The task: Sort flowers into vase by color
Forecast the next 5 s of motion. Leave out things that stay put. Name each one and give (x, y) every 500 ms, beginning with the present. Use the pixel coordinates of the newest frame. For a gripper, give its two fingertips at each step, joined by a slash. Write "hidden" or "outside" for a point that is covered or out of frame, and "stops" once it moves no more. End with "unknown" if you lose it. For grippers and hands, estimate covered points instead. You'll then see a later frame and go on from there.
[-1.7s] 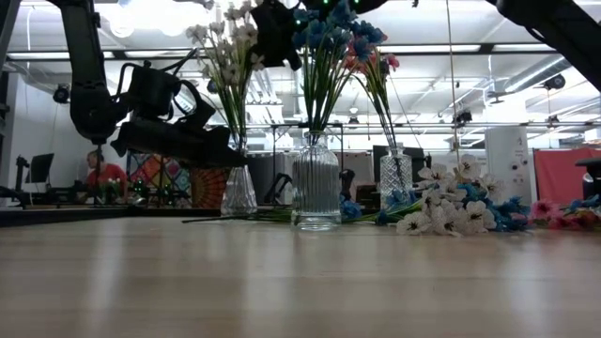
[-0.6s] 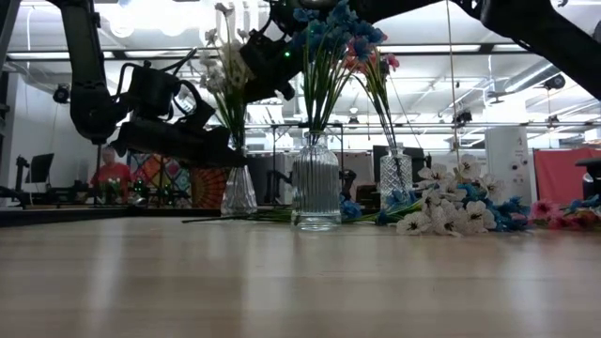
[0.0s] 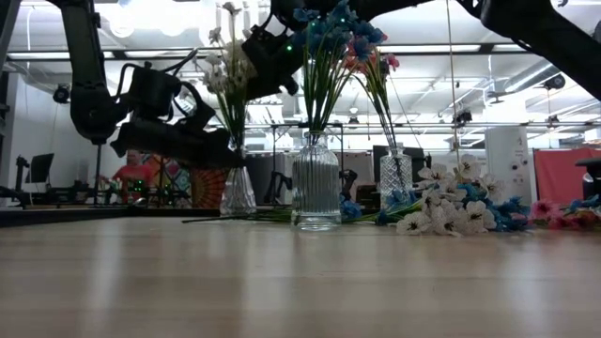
robot's left gripper: (239, 165)/(245, 165) (237, 166)/(244, 166) (234, 170)/(245, 168) (225, 166)/(235, 165) (198, 159)/(207, 157) (187, 137)/(193, 130) (198, 115)/(195, 109) (208, 142)/(205, 139) (218, 90)/(215, 85) (233, 25)/(230, 19) (229, 32)/(226, 28)
robot's right gripper: (241, 95)/(244, 96) (247, 78)/(254, 83) (252, 69)/(259, 74) (260, 36)/(267, 42) outside outside outside outside (516, 36)/(527, 45) (519, 125)/(535, 120) (504, 167)/(520, 161)

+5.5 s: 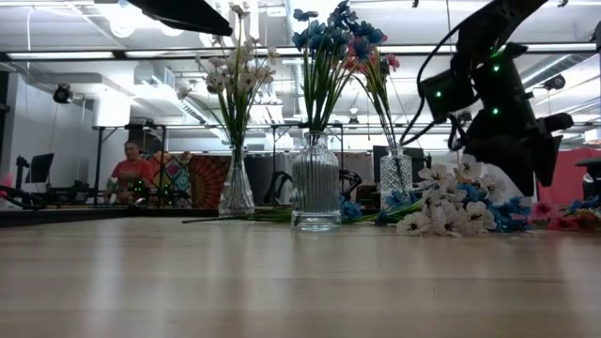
pink flower stem: (537, 212) (537, 212) (537, 212) (537, 212) (541, 209) (545, 205) (557, 194) (558, 156) (550, 83) (551, 37) (557, 65)
robot's left gripper: (229, 32)/(226, 28) (228, 34)/(225, 30) (228, 35)/(224, 32) (227, 36)/(224, 33) (226, 38)/(222, 36) (226, 39)/(222, 36) (226, 39)/(222, 36) (226, 39)/(223, 35) (230, 20)/(227, 12) outside outside
robot's right gripper: (534, 191)/(550, 183) (545, 201)/(554, 194) (536, 212)/(541, 207) (541, 200)/(548, 194) (549, 210)/(557, 204) (554, 216)/(556, 215) (538, 199)/(539, 199) (495, 141)/(496, 141) (466, 69)/(466, 69) outside outside

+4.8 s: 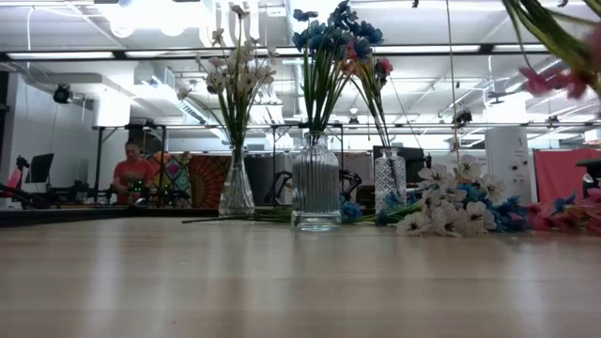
pink flower stem: (557, 45) (549, 81) (534, 91) (508, 92) (488, 63) (488, 42) hidden hidden hidden hidden (479, 11)
robot's right gripper: outside outside outside outside outside outside outside outside outside outside (422, 28)/(423, 28)

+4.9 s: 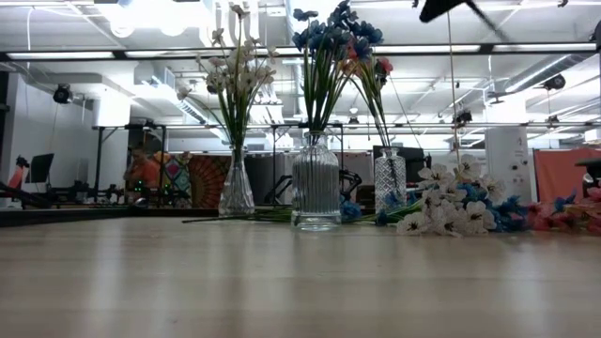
pink flower stem: (479, 11) hidden hidden hidden hidden (462, 3) (452, 2) (442, 2) (445, 3) (448, 2) (440, 4)
robot's right gripper: (424, 21)/(424, 21) (414, 19)/(414, 20) outside outside outside outside outside stops

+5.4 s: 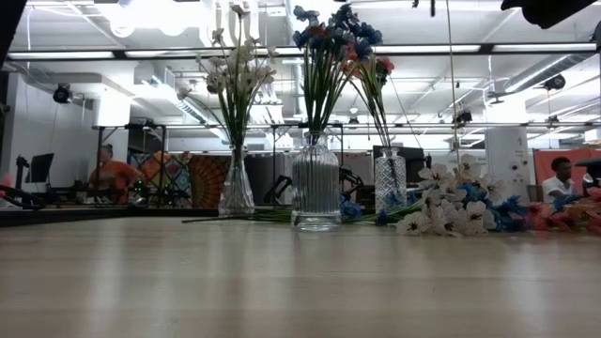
pink flower stem: (433, 6) (399, 13) (398, 15) (404, 19) (410, 22) (427, 30) (464, 18) hidden hidden hidden hidden
robot's right gripper: outside outside outside outside outside outside (390, 1)/(390, 1) outside outside outside outside

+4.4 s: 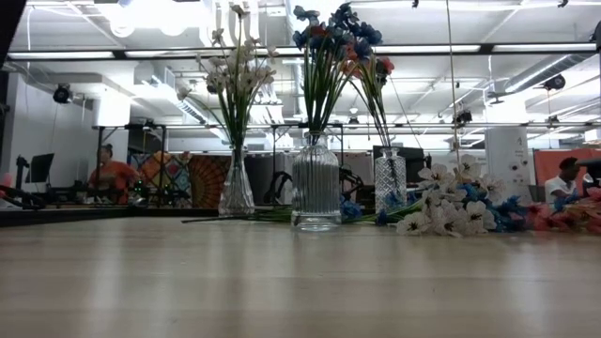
pink flower stem: hidden hidden hidden hidden hidden hidden (410, 7) (407, 10) (408, 17) (405, 36) (399, 43)
robot's right gripper: outside outside outside outside outside outside outside outside outside (392, 7)/(392, 8) (391, 53)/(391, 53)

